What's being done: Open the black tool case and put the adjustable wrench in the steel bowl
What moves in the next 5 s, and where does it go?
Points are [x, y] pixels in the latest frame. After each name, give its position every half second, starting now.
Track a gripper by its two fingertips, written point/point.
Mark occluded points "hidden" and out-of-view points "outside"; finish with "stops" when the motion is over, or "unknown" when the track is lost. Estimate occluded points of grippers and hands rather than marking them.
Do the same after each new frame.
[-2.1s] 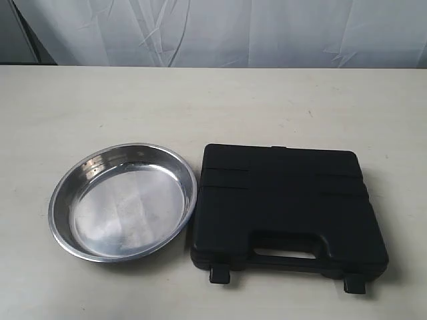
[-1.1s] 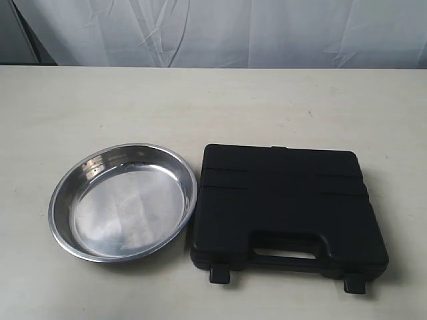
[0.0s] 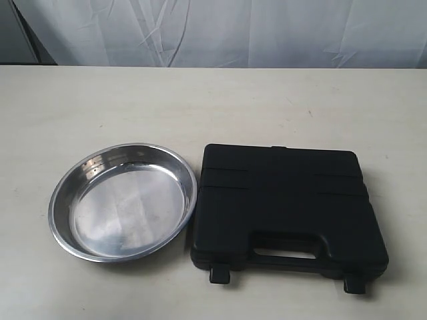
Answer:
black tool case: [288, 211] [288, 211] [288, 210] [289, 209] [291, 209] [302, 194] [312, 181] [315, 180] [308, 198] stops
adjustable wrench with black handle: hidden hidden hidden hidden hidden [312, 207] [302, 219] stops
robot's right gripper: outside [323, 191]/[323, 191] [279, 276]/[292, 246] [278, 273]/[285, 255] [276, 253]/[282, 235] [299, 164]/[306, 149] [327, 79]/[333, 69] [386, 44]/[386, 44] [308, 138]/[308, 138] [299, 251]/[299, 251] [292, 159]/[292, 159]

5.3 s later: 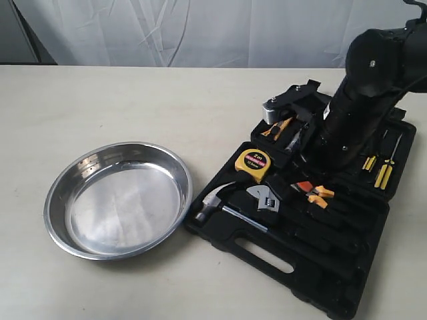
adjustable wrench with black handle: [302, 219] [302, 219] [302, 217] [303, 212] [299, 202] [203, 160] [129, 178] [129, 195] [132, 200] stops
robot's right gripper: [300, 190]/[301, 190] [284, 224]/[300, 208] [288, 227]/[297, 217] [287, 222]/[296, 212] [283, 202]/[292, 193] [191, 146]/[201, 139] [99, 177]/[109, 168] [117, 193]/[126, 185] [113, 184]/[124, 174] [152, 136]/[152, 136] [232, 92]/[232, 92]

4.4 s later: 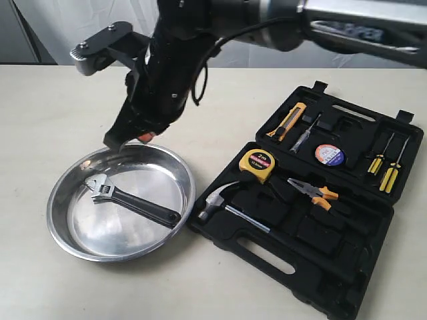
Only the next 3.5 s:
robot's right gripper: [138, 136]/[138, 136] [216, 107]/[216, 107] [368, 41]/[368, 41] outside outside outside stops

